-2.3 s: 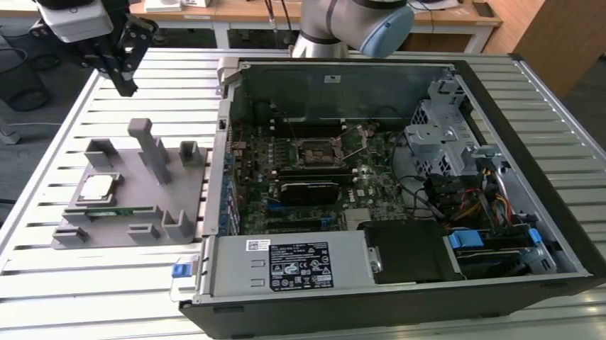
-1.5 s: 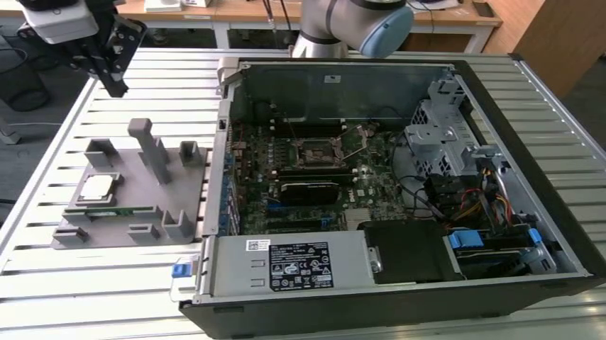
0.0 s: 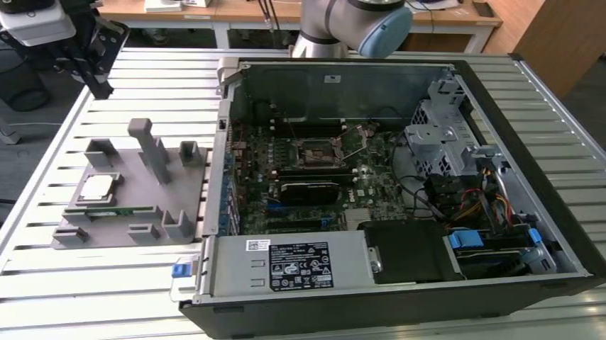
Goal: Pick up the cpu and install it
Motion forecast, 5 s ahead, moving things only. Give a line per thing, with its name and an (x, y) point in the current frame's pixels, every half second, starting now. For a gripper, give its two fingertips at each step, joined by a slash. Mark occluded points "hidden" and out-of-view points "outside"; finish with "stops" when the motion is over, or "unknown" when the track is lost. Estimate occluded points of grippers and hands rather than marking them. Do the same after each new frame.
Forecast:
gripper: (108, 98)/(108, 98) (102, 99)/(101, 99) (95, 100)/(94, 100) (88, 101)/(87, 101) (81, 101)/(81, 101) (76, 102)/(75, 102) (68, 103)/(67, 103) (61, 104)/(60, 104) (55, 104)/(54, 104) (50, 105)/(49, 105) (46, 107)/(45, 107)

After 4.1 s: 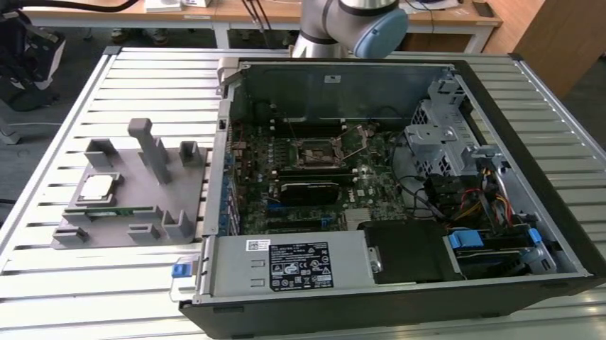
gripper: (54, 104)/(53, 104) (49, 106)/(48, 106) (46, 108)/(46, 108) (49, 114)/(49, 114) (54, 120)/(51, 120) (63, 126)/(46, 126) (72, 131)/(40, 131) (79, 135)/(35, 134) (83, 138)/(35, 138) (85, 142)/(38, 142) (87, 146)/(40, 146)

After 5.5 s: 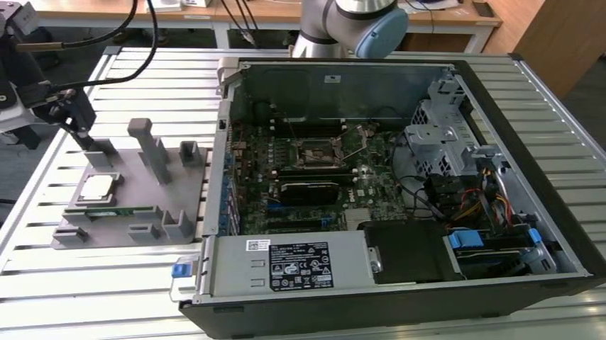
gripper: (90, 150)/(44, 150) (93, 155)/(48, 154) (95, 158)/(51, 158) (97, 160)/(53, 160) (99, 163)/(55, 164) (100, 166)/(56, 167) (101, 170)/(58, 171) (111, 179)/(70, 180) (112, 181)/(71, 182) stops

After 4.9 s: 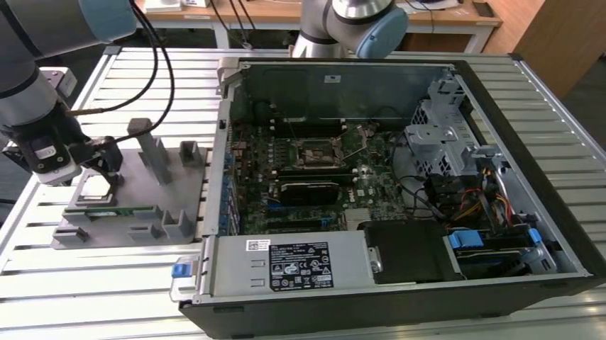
gripper: (114, 184)/(74, 185) (115, 185)/(75, 186) (117, 187)/(77, 188) (118, 187)/(79, 188) (118, 188)/(78, 189) (116, 189)/(81, 190) stops

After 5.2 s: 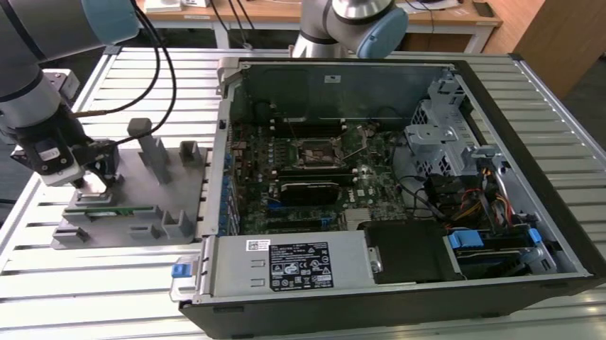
silver square CPU: (94, 183) (91, 180) (89, 178) (87, 177) (86, 175) (84, 173) (81, 169) (78, 165) (75, 163) (74, 161) (72, 158)
gripper: (109, 185)/(83, 185) (107, 182)/(80, 182) (107, 181)/(80, 182) (106, 179)/(78, 180) (104, 177)/(77, 178) (102, 174)/(74, 174) (99, 170)/(71, 170) (98, 167)/(69, 168) (96, 165)/(67, 165) (95, 162)/(65, 162) (93, 159)/(64, 160)

